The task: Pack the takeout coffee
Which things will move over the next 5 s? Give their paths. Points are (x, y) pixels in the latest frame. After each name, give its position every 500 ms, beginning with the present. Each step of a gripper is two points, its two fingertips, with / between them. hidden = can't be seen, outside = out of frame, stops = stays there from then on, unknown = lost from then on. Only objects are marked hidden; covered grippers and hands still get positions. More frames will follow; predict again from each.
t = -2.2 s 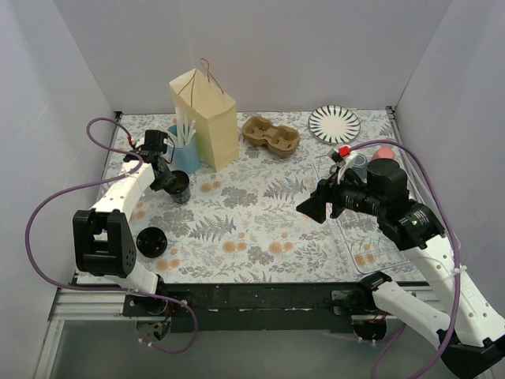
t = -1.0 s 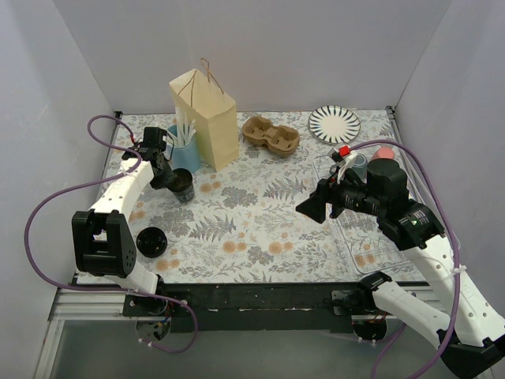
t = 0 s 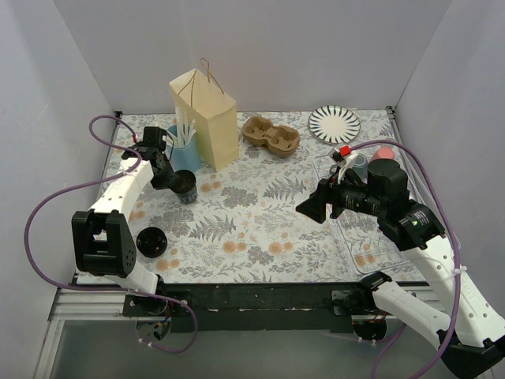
dark inner coffee cup: (184, 186) (181, 181) (179, 180) (181, 186) (183, 194) (185, 194) (185, 194) (184, 195) (183, 196) (181, 191) (176, 179)
dark outer coffee cup: (185, 189) (182, 184) (181, 182) (183, 189) (186, 197) (187, 197) (187, 198) (185, 199) (185, 199) (184, 198) (181, 194)
robot's left gripper: (167, 187)/(169, 186) (156, 182)/(158, 181) (162, 180)/(163, 179) (164, 191)/(165, 190) (166, 198)/(168, 197) (167, 198)/(169, 197) (168, 198)/(169, 197) (168, 198)/(169, 197) (169, 198)/(170, 197) (168, 196)/(169, 195) (162, 185)/(164, 184)
robot's right gripper: (296, 206)/(309, 195) (295, 206)/(308, 195) (284, 196)/(295, 191) (235, 191)/(248, 192) (209, 184)/(220, 187) (198, 187)/(209, 190) (195, 189)/(206, 191) (194, 191)/(204, 194) stops

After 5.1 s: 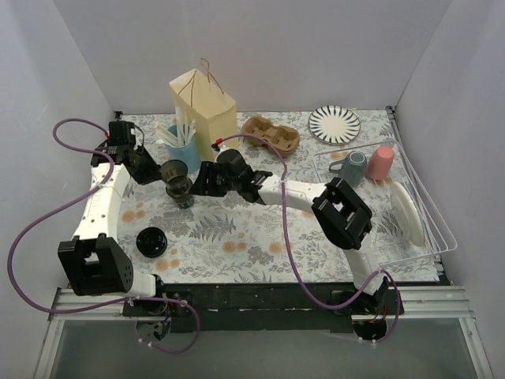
dark inner coffee cup: (175, 175) (197, 167) (240, 187) (264, 208) (269, 211) stops
black cup lid: (151, 242) (151, 242) (151, 242) (151, 242) (151, 242) (151, 242) (151, 242) (151, 242) (152, 242) (167, 222) (187, 196)
robot's left gripper: (160, 178)/(161, 177) (163, 159)/(165, 158) (230, 183)/(232, 183) (245, 206)/(247, 205) (231, 204)/(243, 201) (162, 217)/(172, 210) (160, 234)/(169, 226) (155, 234)/(164, 225) (158, 233)/(162, 229) (158, 232)/(161, 230) (163, 202)/(165, 199)
robot's right gripper: (190, 191)/(200, 192) (210, 185)/(222, 182) (276, 204)/(294, 195) (288, 205)/(312, 195) (289, 206)/(312, 195) (289, 211)/(312, 200) (290, 211)/(314, 199) (291, 210)/(315, 198) (292, 209)/(316, 197) (293, 209)/(317, 198) (282, 207)/(304, 196)

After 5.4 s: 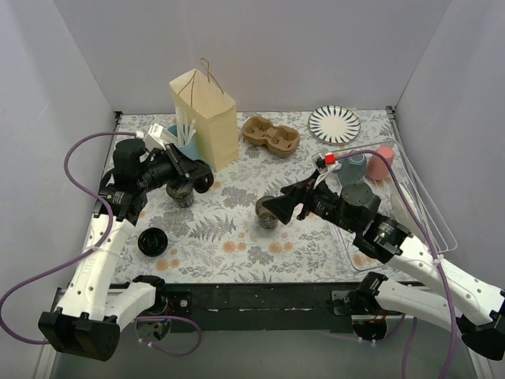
black cup lid: (201, 177) (225, 181) (238, 190) (242, 190) (243, 186) (247, 185) (264, 191) (271, 206) (270, 210) stops
robot's left gripper: (207, 170)/(209, 169) (226, 180)/(226, 179) (238, 189)/(237, 189) (242, 188)/(241, 188) (243, 186)/(243, 186) (244, 183)/(245, 180) (210, 177)/(232, 170) (177, 196)/(204, 191) (173, 198)/(201, 192) (173, 198)/(201, 192) (188, 200)/(213, 195)
robot's right gripper: (263, 200)/(280, 189) (259, 198)/(268, 181) (247, 192)/(255, 176) (249, 201)/(255, 183) (243, 199)/(245, 189) (249, 193)/(249, 193) (261, 195)/(261, 195) (268, 210)/(268, 210) (265, 212)/(265, 212) (263, 214)/(264, 213) (257, 213)/(266, 205)

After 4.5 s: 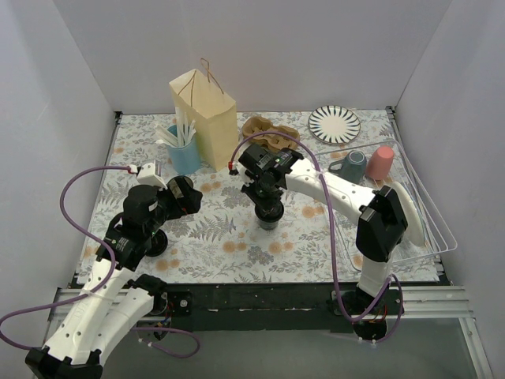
robot's left gripper: (173, 198)/(201, 192) (188, 200)/(213, 195) (230, 206)/(248, 201) (246, 211)/(264, 206) (253, 213)/(265, 210) (251, 212)/(263, 209) (253, 212)/(265, 208) (255, 212)/(265, 209) (256, 207)/(265, 205) stops
robot's right gripper: (263, 214)/(264, 213) (257, 213)/(266, 205) (275, 196)/(290, 189) (272, 203)/(283, 197) (270, 207)/(277, 204) (270, 206)/(275, 203) (271, 205)/(276, 204) (271, 206)/(278, 205) (279, 194)/(288, 192) (279, 199)/(286, 197) (278, 199)/(283, 198)

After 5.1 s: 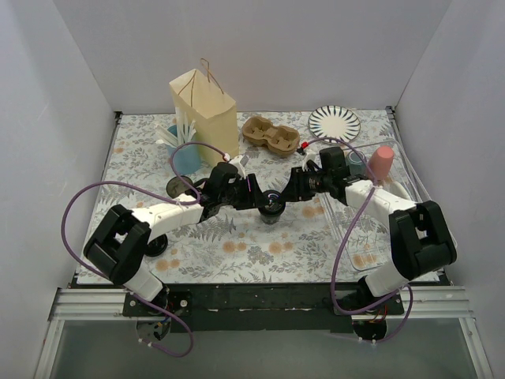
robot's left gripper: (256, 204)/(266, 203) (256, 199)/(266, 199) (256, 198)/(266, 198) (256, 198)/(267, 197) (257, 198)/(267, 198) (258, 195)/(268, 195) (258, 194)/(268, 195) (258, 195)/(268, 196) (258, 195)/(268, 196) (257, 197)/(267, 196) (249, 195)/(267, 193)
robot's right gripper: (278, 200)/(283, 199) (280, 196)/(286, 195) (287, 184)/(293, 183) (282, 191)/(288, 191) (282, 193)/(286, 192) (287, 191)/(293, 191) (284, 186)/(289, 185) (282, 187)/(286, 186) (281, 188)/(285, 187) (281, 188)/(286, 187) (285, 181)/(297, 178)

